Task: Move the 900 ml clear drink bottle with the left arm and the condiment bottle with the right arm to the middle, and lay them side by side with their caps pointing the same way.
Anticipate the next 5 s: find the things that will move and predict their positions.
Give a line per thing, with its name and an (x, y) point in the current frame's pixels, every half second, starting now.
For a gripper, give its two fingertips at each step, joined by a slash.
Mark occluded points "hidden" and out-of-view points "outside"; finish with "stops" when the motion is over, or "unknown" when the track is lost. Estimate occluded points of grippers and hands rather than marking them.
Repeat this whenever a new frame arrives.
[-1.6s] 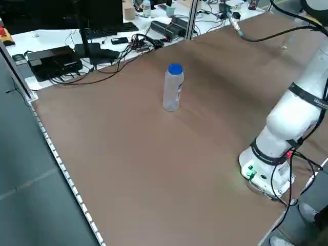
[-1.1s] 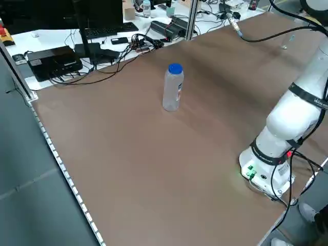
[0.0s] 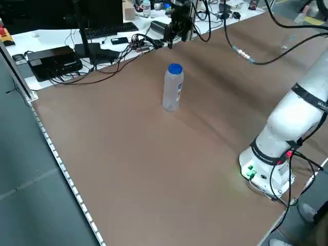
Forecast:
clear drink bottle with blue cap: (173, 88) (173, 88) (173, 88) (173, 88) (173, 87) (173, 85) (170, 77) (171, 72) (174, 67) (183, 61) (192, 56)
slim clear condiment bottle with white cap: (294, 30) (294, 30) (294, 30) (294, 30) (294, 30) (294, 30) (294, 30) (293, 30) (291, 30) (280, 29) (269, 29)
left gripper: (170, 48)/(184, 40) (170, 57)/(183, 50) (169, 67)/(183, 59) (169, 70)/(182, 63) (169, 71)/(181, 63) (169, 70)/(179, 62) (167, 62)/(175, 54) (171, 58)/(175, 50) (175, 54)/(178, 47) (183, 47)/(189, 43) (191, 40)/(200, 39)
right gripper: outside outside (301, 14)/(306, 9) (300, 16)/(305, 11) (300, 16)/(305, 12) (300, 17)/(305, 12) (300, 18)/(305, 13) (300, 18)/(305, 13) (297, 17)/(302, 13) (285, 15)/(291, 13) (273, 13)/(280, 13)

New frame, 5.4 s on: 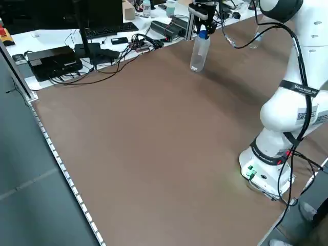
slim clear condiment bottle with white cap: (260, 29) (258, 34) (256, 40) (254, 44) stops
left gripper: (198, 34)/(209, 35) (199, 31)/(207, 30) (199, 29)/(206, 25) (200, 26)/(206, 21) (198, 22)/(209, 21) (196, 18)/(213, 22) (195, 18)/(215, 24) (195, 23)/(214, 28) (195, 29)/(214, 33) (195, 32)/(214, 36) (196, 33)/(213, 36)
right gripper: (263, 11)/(271, 13) (261, 17)/(269, 18) (258, 22)/(267, 23) (256, 26)/(266, 28) (255, 27)/(268, 29) (255, 28)/(270, 29) (255, 27)/(271, 29) (256, 24)/(272, 26) (257, 21)/(273, 23) stops

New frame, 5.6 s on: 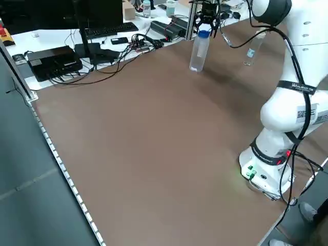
clear drink bottle with blue cap: (200, 51) (200, 51) (199, 50) (204, 50) (211, 49) (216, 49) (218, 51) (220, 53) stops
slim clear condiment bottle with white cap: (255, 46) (255, 46) (255, 46) (256, 45) (257, 45) (258, 45) (257, 45) (255, 45) (253, 45) (250, 45) (248, 45)
left gripper: (196, 33)/(213, 37) (196, 33)/(212, 36) (196, 33)/(212, 35) (202, 33)/(214, 33) (211, 33)/(219, 30) (218, 33)/(223, 29) (220, 35)/(225, 30) (223, 37)/(226, 31) outside outside outside
right gripper: (258, 23)/(273, 25) (258, 26)/(271, 28) (258, 29)/(269, 31) (260, 30)/(268, 32) (262, 29)/(267, 32) (263, 30)/(267, 31) (262, 31)/(266, 29) (261, 32)/(265, 27) (259, 31)/(262, 26) (256, 30)/(260, 26) (254, 30)/(257, 25)

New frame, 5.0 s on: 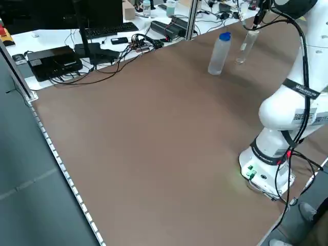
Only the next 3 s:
right gripper: (254, 30)/(257, 25) (253, 30)/(256, 25) (252, 29)/(255, 24) (253, 23)/(257, 18) (255, 14)/(261, 11) outside outside

